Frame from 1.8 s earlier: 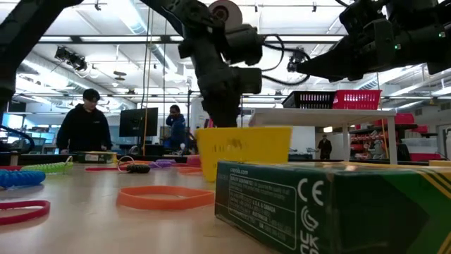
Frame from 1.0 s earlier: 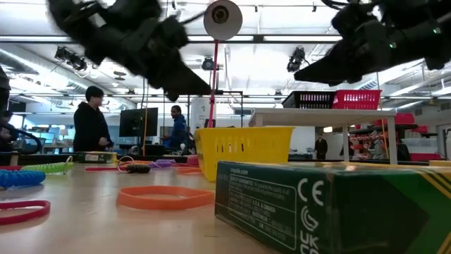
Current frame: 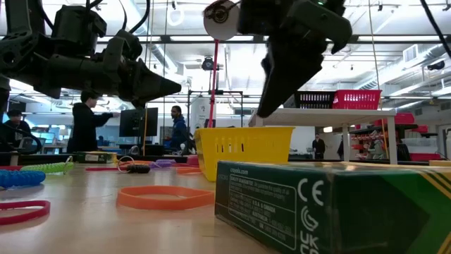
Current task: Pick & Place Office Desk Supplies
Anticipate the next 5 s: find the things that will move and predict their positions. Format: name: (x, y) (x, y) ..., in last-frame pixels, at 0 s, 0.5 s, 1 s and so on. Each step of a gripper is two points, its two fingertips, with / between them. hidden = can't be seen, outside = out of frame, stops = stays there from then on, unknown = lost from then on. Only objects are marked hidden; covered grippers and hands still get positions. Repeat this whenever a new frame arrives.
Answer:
yellow plastic basket: (244, 155) (244, 112) (244, 69) (249, 58) (259, 86) (268, 101) stops
robot's right gripper: (262, 115)/(259, 116) (255, 144)/(253, 143) (254, 76)/(254, 77) (251, 49)/(251, 49) (264, 78)/(264, 78) (272, 96)/(272, 96) (272, 96)/(272, 96) (274, 96)/(273, 96) (271, 81)/(271, 79) (270, 86)/(270, 87) (261, 91)/(261, 91)

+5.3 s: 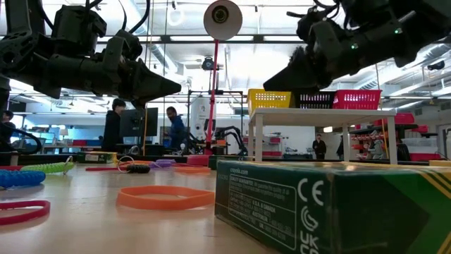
red rubber band: hidden hidden hidden hidden hidden hidden hidden hidden hidden (268, 119) (265, 46)
tan rubber band: hidden hidden hidden hidden hidden hidden hidden hidden hidden (270, 129) (274, 65)
robot's right gripper: (264, 86)/(264, 86) (271, 80)/(272, 80) (270, 71)/(270, 71) (288, 98)/(290, 100) (301, 113)/(306, 119) (302, 116)/(304, 118) (286, 157)/(296, 156) (268, 174)/(274, 173) (265, 157)/(266, 157) (257, 106)/(257, 106) (273, 31)/(273, 31)

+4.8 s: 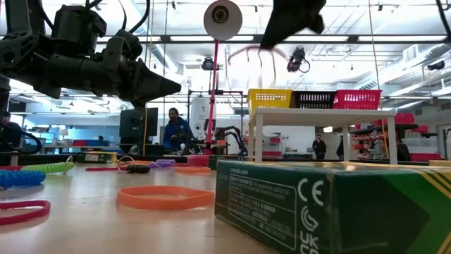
red rubber band: (257, 55) (277, 33) (287, 113) hidden hidden hidden hidden hidden hidden hidden hidden
tan rubber band: (263, 73) (292, 53) (294, 134) hidden hidden hidden (304, 139) (303, 77) (315, 45) (319, 55) (306, 83)
robot's right gripper: (265, 47)/(265, 47) (279, 21)/(279, 21) (279, 98)/(279, 98) (299, 131)/(305, 135) (307, 166)/(315, 167) (302, 172)/(305, 172) (293, 118)/(293, 118) (298, 46)/(299, 46) (313, 15)/(313, 15) (325, 25)/(325, 25) (306, 63)/(306, 63)

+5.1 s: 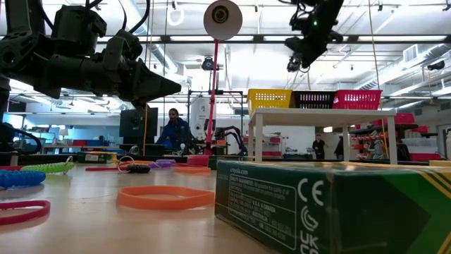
robot's left gripper: (181, 89)/(181, 89) (181, 89)/(181, 88) (181, 89)/(181, 89) (181, 89)/(181, 89) (182, 85)/(182, 84) (182, 88)/(182, 88) (179, 102)/(178, 102) stops
robot's right gripper: (303, 68)/(303, 68) (305, 75)/(309, 74) (300, 58)/(302, 58) (285, 57)/(285, 57) (322, 94)/(322, 94) (387, 120)/(376, 123) (403, 178)/(378, 173) (376, 176)/(373, 176) (343, 76)/(343, 76) (352, 79)/(353, 79) (348, 101)/(351, 99)

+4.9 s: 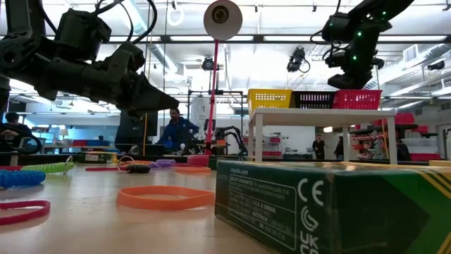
red rubber band: (108, 169) (108, 169) (108, 169) (108, 169) (108, 169) (108, 169) (108, 169) (108, 169) (116, 162) (128, 143) (172, 117)
yellow coil keychain: (138, 164) (138, 164) (138, 164) (138, 164) (138, 164) (138, 164) (138, 164) (138, 164) (128, 161) (131, 163) (132, 164)
robot's left gripper: (179, 105)/(179, 105) (179, 105)/(179, 104) (182, 100)/(182, 100) (173, 98)/(173, 97) (129, 129)/(130, 128) (131, 148)/(135, 149) (127, 162)/(128, 163) (119, 164)/(119, 164) (124, 141)/(124, 141) (132, 106)/(132, 107) (181, 58)/(181, 58)
robot's right gripper: (349, 100)/(350, 99) (341, 81)/(346, 79) (323, 56)/(323, 56) (336, 53)/(336, 53) (348, 89)/(347, 89) stops

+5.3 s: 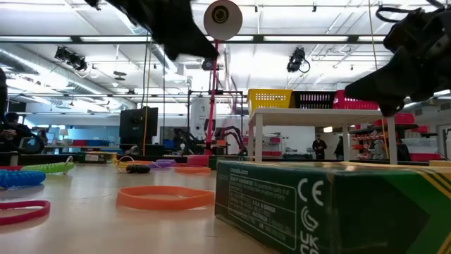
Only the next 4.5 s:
red rubber band: (227, 95) (278, 101) (290, 110) (272, 113) (258, 115) (265, 117) (267, 116) (268, 113) (271, 102) (288, 52)
robot's left gripper: (220, 59)/(220, 59) (275, 79)/(275, 79) (291, 77)/(291, 77) (270, 73)/(270, 73) (259, 78)/(259, 78) (259, 81)/(259, 81) (259, 80)/(259, 80) (259, 78)/(259, 78) (248, 71)/(248, 63) (204, 79)/(201, 68)
robot's right gripper: (346, 89)/(344, 93) (352, 84)/(344, 98) (334, 75)/(328, 93) (309, 89)/(306, 105) (282, 93)/(285, 107) (274, 83)/(277, 103) (263, 94)/(267, 113) (249, 105)/(253, 112) (257, 103)/(258, 103) (274, 50)/(274, 50)

